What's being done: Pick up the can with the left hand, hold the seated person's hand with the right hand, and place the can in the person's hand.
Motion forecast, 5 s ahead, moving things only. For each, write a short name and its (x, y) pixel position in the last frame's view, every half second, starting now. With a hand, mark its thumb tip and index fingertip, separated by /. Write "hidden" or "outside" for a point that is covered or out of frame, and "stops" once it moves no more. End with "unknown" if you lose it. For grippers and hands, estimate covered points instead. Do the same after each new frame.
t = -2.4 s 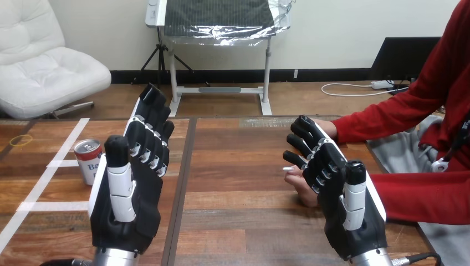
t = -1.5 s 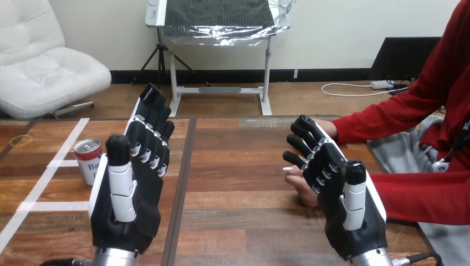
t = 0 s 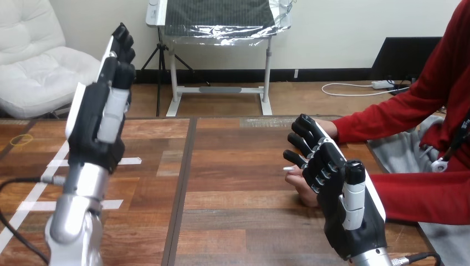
left robot hand: (126, 66)/(121, 25) (122, 51)/(115, 21) (126, 49)/(115, 30) (114, 47)/(102, 35) (104, 44)/(89, 36) (96, 44)/(78, 38) (91, 52)/(66, 46) (97, 64)/(58, 53) (116, 86)/(59, 57) (125, 102)/(60, 61) (126, 108)/(61, 63)
right robot hand: (354, 162)/(301, 116) (356, 162)/(303, 116) (357, 162)/(304, 115) (358, 162)/(304, 115) (359, 161)/(304, 115) (360, 160)/(305, 114) (362, 158)/(307, 113) stops

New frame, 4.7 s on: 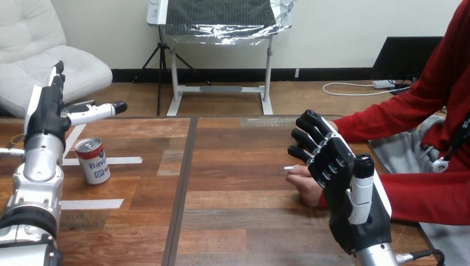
left robot hand: (126, 106)/(60, 62) (127, 109)/(62, 64) (127, 117)/(62, 74) (128, 126)/(64, 86) (132, 139)/(69, 103) (134, 146)/(73, 111) (134, 149)/(76, 115) (137, 152)/(79, 117) (136, 156)/(77, 120) (134, 160)/(76, 123) (133, 161)/(76, 124)

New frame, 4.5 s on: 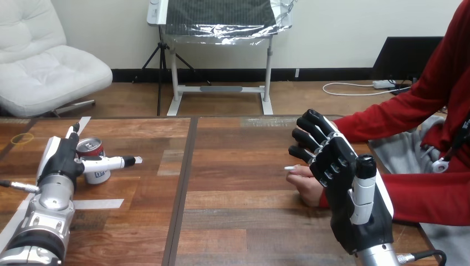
red and white can: (92, 162) (92, 162) (92, 162) (92, 162) (92, 162) (94, 162) (97, 162) (101, 163) stops
left robot hand: (134, 160)/(76, 123) (133, 161)/(76, 124) (133, 163)/(75, 125) (131, 165)/(75, 127) (131, 167)/(75, 131) (131, 170)/(80, 134) (131, 175)/(87, 135) (131, 180)/(95, 136) (133, 177)/(97, 134) (136, 173)/(98, 131) (137, 168)/(98, 128)

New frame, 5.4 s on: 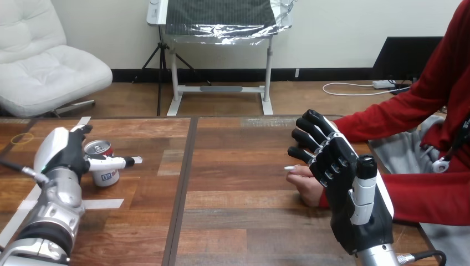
red and white can: (101, 163) (101, 163) (101, 163) (102, 164) (104, 165) (106, 166) (109, 168) (109, 169) (110, 170) stops
left robot hand: (134, 162)/(91, 127) (133, 159)/(89, 128) (135, 160)/(93, 130) (134, 163)/(95, 132) (134, 166)/(98, 134) (133, 167)/(101, 137) (131, 168)/(103, 141) (131, 168)/(105, 143) (131, 170)/(107, 145) (131, 171)/(108, 147) (130, 173)/(107, 151)

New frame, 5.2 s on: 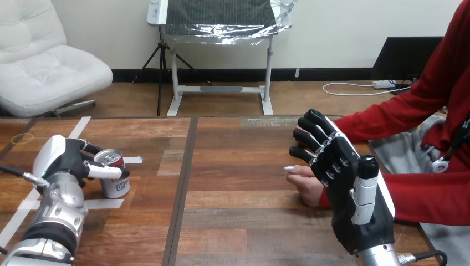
red and white can: (112, 173) (112, 174) (112, 174) (110, 173) (109, 169) (109, 166) (113, 156) (117, 144) (123, 131) (127, 122) (130, 120)
left robot hand: (129, 173)/(106, 153) (130, 174)/(105, 154) (130, 174)/(105, 154) (128, 173)/(103, 153) (128, 169)/(102, 149) (128, 166)/(101, 146) (131, 157)/(104, 137) (135, 145)/(106, 125) (141, 133)/(111, 111) (145, 126)/(116, 102) (148, 124)/(119, 100)
right robot hand: (368, 157)/(311, 111) (370, 157)/(313, 109) (370, 157)/(313, 109) (370, 157)/(313, 109) (370, 157)/(313, 109) (369, 157)/(313, 109) (336, 162)/(300, 123) (307, 167)/(296, 130) (293, 170)/(303, 122) (294, 171)/(307, 115) (301, 175)/(311, 122)

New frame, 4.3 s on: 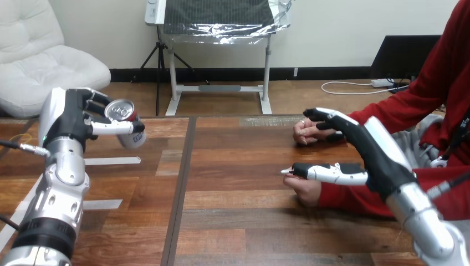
red and white can: (126, 123) (129, 121) (132, 118) stops
left robot hand: (143, 127)/(115, 104) (147, 125)/(118, 101) (151, 122)/(121, 98) (153, 119)/(123, 94) (153, 117)/(123, 91) (152, 118)/(122, 92) (152, 118)/(121, 93) stops
right robot hand: (292, 169)/(305, 112) (298, 173)/(310, 119) (305, 177)/(314, 125) (312, 184)/(321, 135) (322, 194)/(330, 149) (334, 197)/(339, 155) (344, 197)/(344, 156) (353, 206)/(345, 162) (354, 212)/(344, 166) (345, 219)/(340, 167) (336, 220)/(331, 166)

